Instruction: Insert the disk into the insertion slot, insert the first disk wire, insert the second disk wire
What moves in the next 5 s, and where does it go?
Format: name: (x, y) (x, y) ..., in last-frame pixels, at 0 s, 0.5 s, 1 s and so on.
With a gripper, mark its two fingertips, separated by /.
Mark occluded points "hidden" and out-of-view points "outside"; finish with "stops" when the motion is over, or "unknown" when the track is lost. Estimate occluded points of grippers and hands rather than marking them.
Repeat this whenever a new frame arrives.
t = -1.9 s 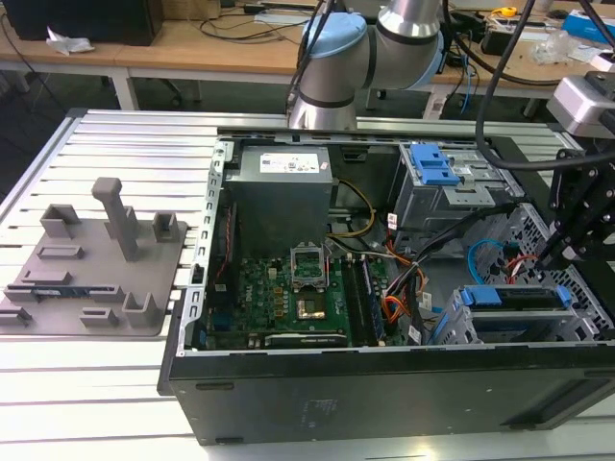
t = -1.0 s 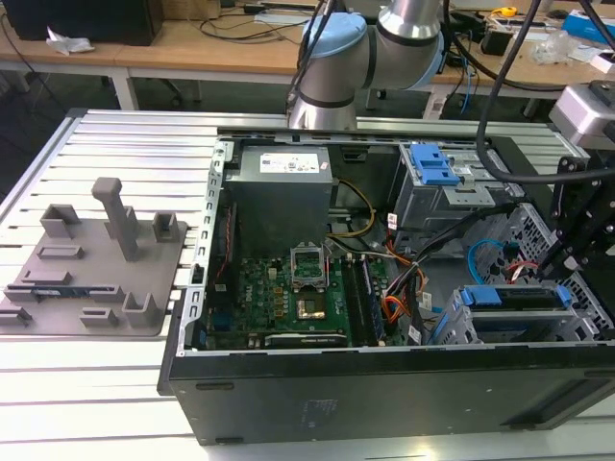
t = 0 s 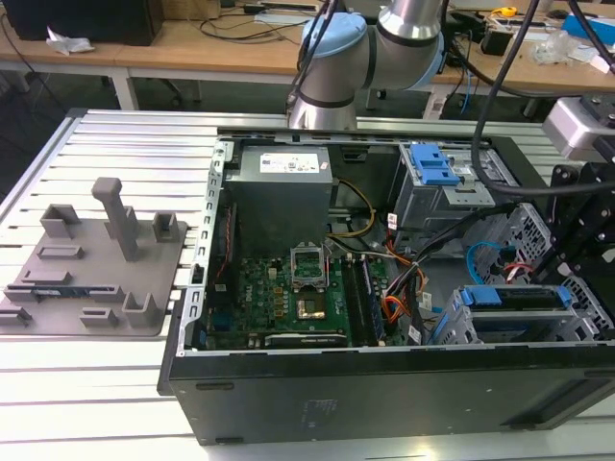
gripper: (543, 271)/(545, 276) (541, 272)/(544, 278) (541, 274)/(544, 279) (540, 276)/(543, 281) (539, 277)/(542, 283) (538, 279)/(540, 285) (536, 281)/(539, 287) (534, 282)/(537, 288) (542, 251)/(559, 280) stops

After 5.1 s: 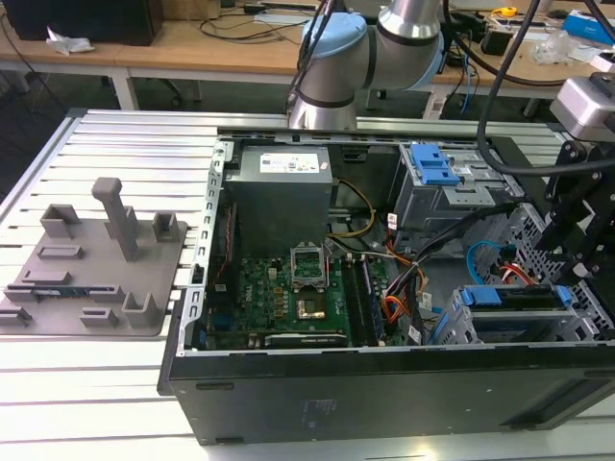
gripper: (542, 246)/(560, 278) (542, 246)/(559, 277) (541, 245)/(559, 276) (537, 243)/(557, 271) (539, 247)/(560, 272) (532, 236)/(554, 258) (529, 237)/(552, 256) (518, 233)/(540, 252) (508, 235)/(529, 253) (505, 239)/(528, 257) (502, 244)/(524, 261)

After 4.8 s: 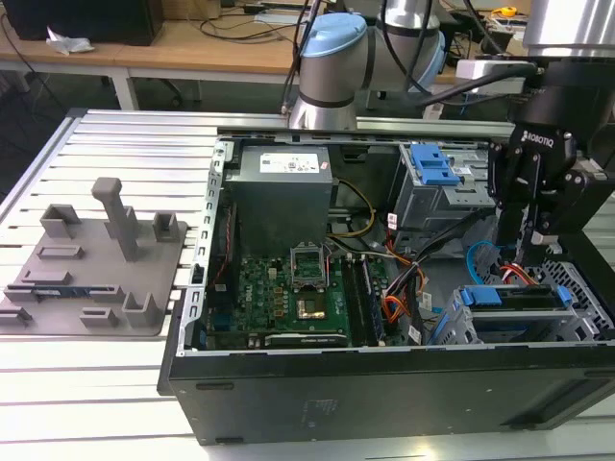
gripper: (503, 243)/(526, 261) (502, 245)/(519, 258) (497, 242)/(513, 254) (500, 245)/(511, 253) (502, 245)/(513, 254) (501, 245)/(513, 253) (500, 246)/(511, 254) (501, 248)/(508, 253) (506, 250)/(510, 252) (509, 248)/(513, 251) (503, 242)/(506, 245)

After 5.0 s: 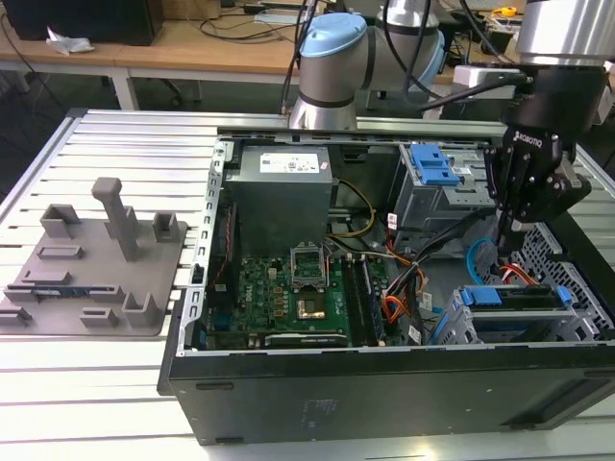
blue SATA data cable: (484, 254) (482, 250) (482, 250) (484, 251) (486, 254) (488, 258) (490, 261) (492, 262) stops
gripper: (503, 242)/(506, 245) (497, 236)/(500, 239) (495, 230)/(498, 233) (502, 238)/(505, 241) (506, 247)/(509, 251) (509, 253)/(512, 257) (515, 260)/(518, 264) (515, 263)/(518, 267) (516, 264)/(518, 269) (516, 264)/(518, 269) (519, 270)/(521, 275)

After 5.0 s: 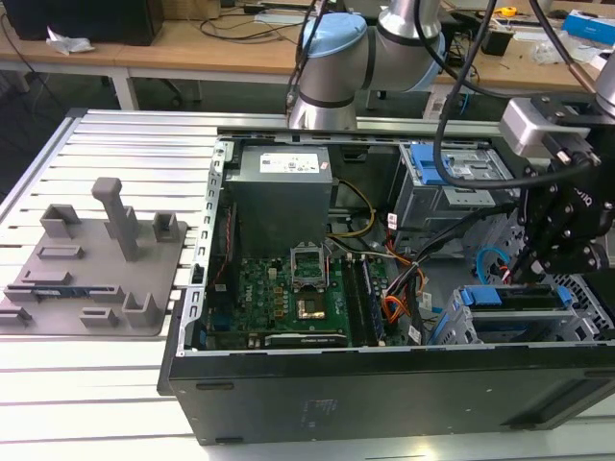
gripper: (519, 270)/(521, 275) (521, 273)/(523, 277) (521, 273)/(523, 278) (521, 273)/(524, 278) (523, 274)/(525, 279) (524, 274)/(526, 279) stops

